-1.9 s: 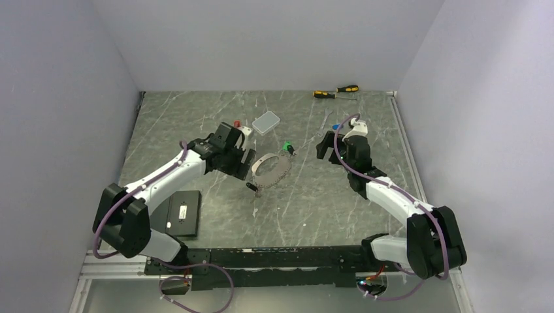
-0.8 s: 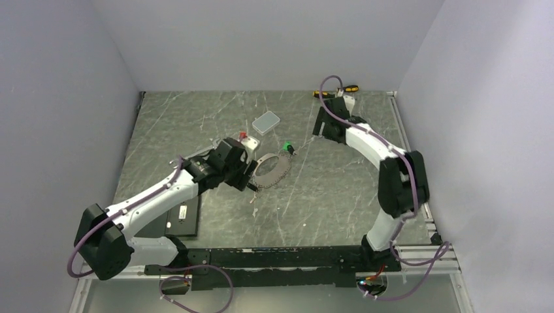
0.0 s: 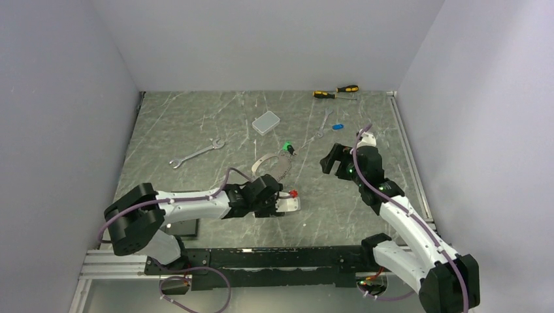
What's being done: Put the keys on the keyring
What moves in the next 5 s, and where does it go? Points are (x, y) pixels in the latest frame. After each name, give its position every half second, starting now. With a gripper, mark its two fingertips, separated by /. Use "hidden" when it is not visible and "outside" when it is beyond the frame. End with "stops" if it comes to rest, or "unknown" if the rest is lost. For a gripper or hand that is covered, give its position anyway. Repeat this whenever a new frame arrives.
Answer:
large metal keyring with green tag: (271, 170) (271, 170) (271, 170) (271, 170) (271, 169) (270, 176) (272, 190) (276, 205) (278, 209) (270, 210) (267, 209)
robot's left gripper: (269, 193)/(270, 207) (268, 182)/(268, 192) (272, 184)/(272, 188) (275, 184)/(275, 184) (275, 178)/(275, 178) (271, 170)/(271, 170) (273, 181)/(273, 181) (277, 188)/(277, 188) stops
robot's right gripper: (322, 161)/(343, 165) (317, 166)/(337, 169) (316, 167)/(336, 169) (316, 167)/(336, 169) (314, 168)/(335, 170) (300, 174)/(311, 163) (295, 202)/(295, 183) (283, 203)/(283, 192) (278, 195)/(279, 188) (277, 195)/(277, 188) (277, 191)/(277, 188)

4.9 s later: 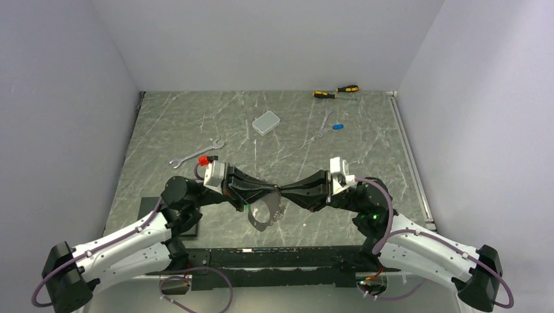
large metal keyring with green tag: (266, 209) (274, 206) (273, 201) (276, 199) (275, 206) (268, 212) (270, 212) (271, 212) (274, 212) stops
robot's left gripper: (278, 188)/(278, 188) (278, 190)/(278, 190) (268, 182)/(272, 203) (254, 173)/(260, 190) (254, 191)/(259, 206) (253, 200)/(257, 210) (255, 205)/(259, 214) (260, 202)/(264, 211) (266, 200)/(269, 207) (269, 198)/(272, 207) (267, 207)/(269, 213)
robot's right gripper: (277, 191)/(277, 188) (277, 189)/(277, 189) (277, 186)/(277, 185) (279, 185)/(279, 185) (278, 194)/(278, 194) (267, 211)/(267, 211) (267, 208)/(267, 207) (270, 208)/(270, 208) stops

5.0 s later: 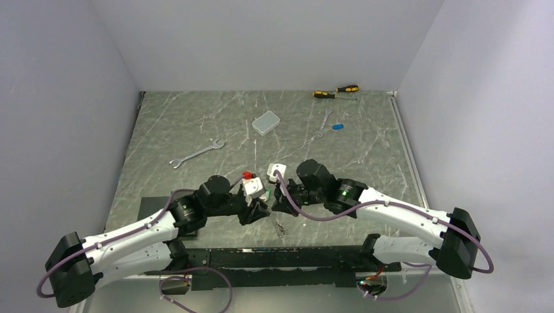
large metal keyring with green tag: (274, 215) (274, 215) (273, 216) (273, 216) (272, 218) (264, 221) (267, 221) stops
robot's right gripper: (272, 208)/(272, 208) (272, 208)/(272, 208) (272, 208)/(272, 208) (272, 208)/(272, 208) (271, 208)/(272, 205) (275, 205)/(279, 194) (269, 209)/(269, 199) stops

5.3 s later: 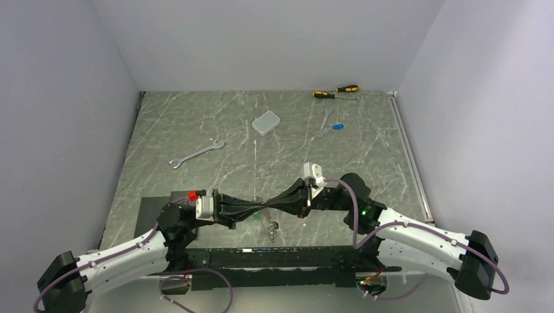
large metal keyring with green tag: (267, 219) (269, 216) (261, 216) (254, 215) (256, 212) (266, 214) (270, 217) (275, 218) (284, 219) stops
robot's left gripper: (265, 206)/(265, 206) (257, 191)/(262, 220) (221, 171)/(236, 200) (207, 173)/(228, 191) (207, 174)/(228, 193) (235, 190)/(244, 210) (241, 189)/(248, 206) (252, 187)/(259, 207) (269, 188)/(273, 205) (273, 192)/(276, 205) (276, 192)/(278, 204)
robot's right gripper: (266, 204)/(266, 203) (269, 203)/(269, 203) (265, 200)/(265, 200) (257, 206)/(257, 206) (260, 205)/(260, 204) (271, 202)/(271, 202) (271, 205)/(271, 205) (283, 204)/(284, 203) stops

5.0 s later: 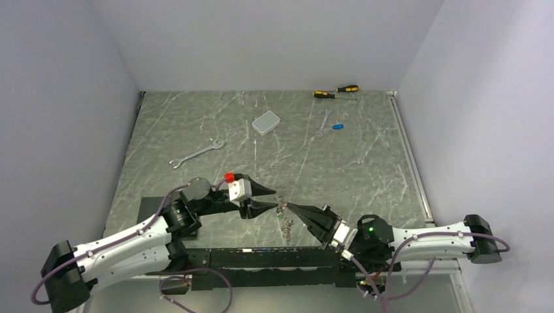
large metal keyring with green tag: (284, 218) (282, 220) (280, 210) (273, 202) (270, 213) stops
robot's left gripper: (276, 192)/(278, 204) (278, 196)/(278, 196) (274, 196)/(274, 196) (272, 197)/(272, 197) (271, 202)/(271, 202) stops
robot's right gripper: (287, 205)/(287, 205) (286, 206)/(287, 206) (289, 212)/(297, 196) (283, 208)/(288, 196) (272, 204)/(273, 197) (270, 206)/(272, 199) (272, 204)/(273, 197) (270, 204)/(272, 197) (271, 204)/(272, 198) stops

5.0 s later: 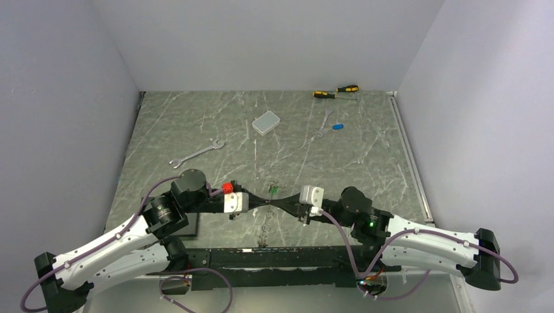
robot's left gripper: (269, 203)/(269, 203) (265, 193)/(266, 213) (257, 189)/(258, 211) (252, 193)/(255, 208) (264, 195)/(266, 205) (265, 195)/(267, 206) (265, 197)/(267, 207) (263, 198)/(265, 207) (266, 201)/(266, 206) (267, 204)/(267, 204) (265, 205)/(265, 205)

